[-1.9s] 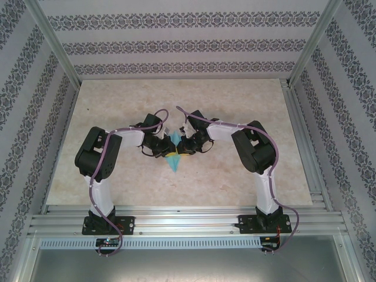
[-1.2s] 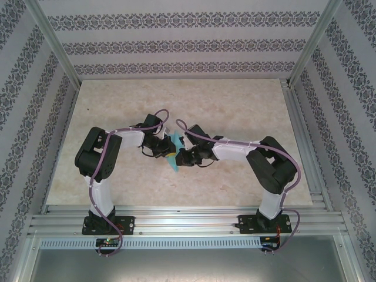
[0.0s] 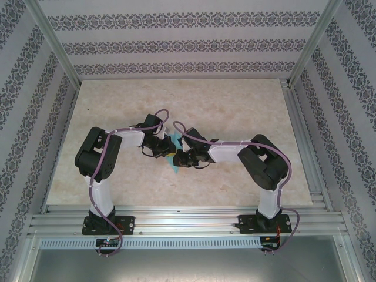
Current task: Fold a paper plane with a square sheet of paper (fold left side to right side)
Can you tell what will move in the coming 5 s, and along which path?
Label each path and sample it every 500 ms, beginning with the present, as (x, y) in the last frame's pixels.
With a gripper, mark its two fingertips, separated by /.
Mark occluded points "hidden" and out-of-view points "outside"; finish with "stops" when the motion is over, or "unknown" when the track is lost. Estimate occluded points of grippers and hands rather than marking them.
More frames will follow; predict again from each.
robot's left gripper: (175, 154)/(176, 154) (175, 154)/(176, 154) (175, 154)/(176, 154) (175, 154)/(176, 154) (175, 154)/(176, 154) (175, 154)/(176, 154) (175, 154)/(176, 154) (175, 153)/(177, 152) (176, 150)/(178, 148) (175, 139)/(178, 137) (173, 124)/(175, 122)

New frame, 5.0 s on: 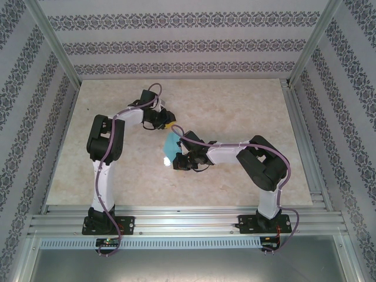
robot's left gripper: (173, 124)/(175, 122) (175, 125)/(177, 123) (183, 141)/(185, 140) (180, 142)/(181, 142) stops
robot's right gripper: (175, 169)/(175, 169) (174, 169)/(175, 170) (176, 171)/(177, 171) (178, 171)/(179, 171) (185, 169)/(187, 169) (181, 160)/(182, 161) (179, 158)/(180, 158) (179, 157)/(180, 158) (183, 162)/(184, 162) (186, 167)/(187, 167) (182, 158)/(183, 158)

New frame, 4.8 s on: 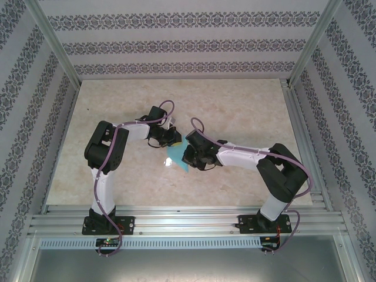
robot's left gripper: (180, 143)/(181, 142) (180, 142)/(181, 142) (180, 142)/(181, 142) (180, 142)/(181, 142) (180, 142)/(181, 142) (180, 142)/(181, 142) (181, 142)/(182, 142) (181, 142)/(182, 141) (181, 140)/(184, 138) (167, 124)/(172, 120) (163, 142)/(169, 137)
robot's right gripper: (185, 162)/(186, 162) (180, 158)/(181, 159) (183, 165)/(184, 165) (185, 169)/(186, 170) (187, 172)/(188, 173) (193, 176)/(195, 176) (180, 161)/(181, 162) (185, 167)/(186, 168) (195, 165)/(200, 167) (188, 146)/(195, 148) (185, 147)/(188, 148)

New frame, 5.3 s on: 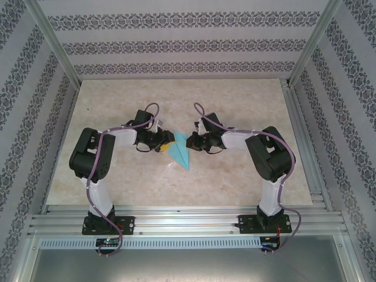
light blue paper: (180, 149) (180, 147) (180, 147) (185, 136) (189, 124) (193, 115) (192, 116) (194, 117) (198, 123) (198, 136) (197, 150)
robot's left gripper: (170, 147)/(175, 142) (177, 143)/(182, 140) (183, 141)/(184, 140) (184, 130)/(184, 130) (189, 109)/(189, 109) (193, 108)/(193, 108) (193, 107)/(193, 107) (188, 112)/(192, 109) (133, 109)/(145, 103) (121, 125)/(137, 119) (125, 132)/(140, 126)
robot's right gripper: (186, 146)/(186, 146) (188, 147)/(189, 147) (187, 146)/(189, 147) (197, 136)/(207, 141) (198, 135)/(203, 140) (191, 134)/(194, 139) (192, 136)/(193, 139) (194, 140)/(194, 140) (203, 143)/(203, 143) (208, 153)/(209, 153) (183, 174)/(194, 161)

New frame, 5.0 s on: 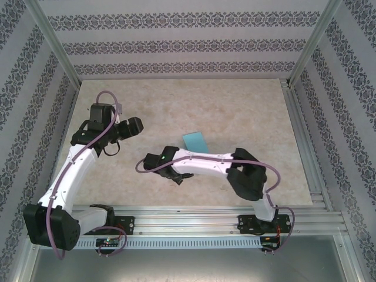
light blue paper: (197, 150) (197, 150) (197, 150) (196, 151) (196, 152) (197, 154) (197, 155) (198, 157) (199, 160) stops
robot's left gripper: (125, 131)/(140, 126) (164, 152)/(175, 147) (184, 149)/(192, 145) (193, 142)/(193, 142) (194, 144)/(194, 144) (196, 145)/(196, 145) (195, 145)/(195, 145) (179, 143)/(186, 144) (187, 169)/(197, 176) (191, 170)/(201, 178) (193, 171)/(198, 175)
robot's right gripper: (184, 174)/(195, 161) (206, 144)/(227, 142) (222, 143)/(238, 148) (221, 145)/(233, 150) (208, 144)/(216, 147) (204, 142)/(207, 145) (205, 143)/(205, 143) (206, 148)/(206, 148) (207, 150)/(207, 150) stops

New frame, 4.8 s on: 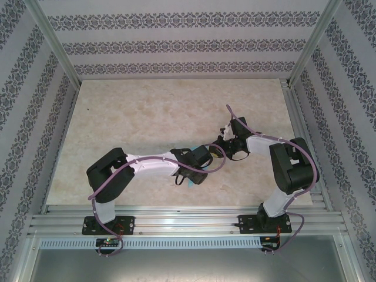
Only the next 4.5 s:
light blue paper: (199, 162) (198, 161) (196, 158) (193, 158) (191, 155) (191, 153) (190, 154) (189, 154) (188, 153) (187, 152)
robot's left gripper: (193, 170)/(201, 177) (194, 172)/(197, 174) (194, 169)/(194, 169) (192, 167)/(192, 167) (188, 166)/(188, 166) (188, 164)/(188, 164) (190, 165)/(190, 165) (189, 165)/(189, 165) (187, 163)/(191, 161) (186, 156)/(193, 155)
robot's right gripper: (207, 153)/(207, 153) (207, 152)/(207, 152) (214, 140)/(219, 144) (208, 150)/(208, 151) (200, 152)/(200, 152) (198, 151)/(198, 151) (198, 152)/(198, 152) (193, 151)/(194, 152) stops

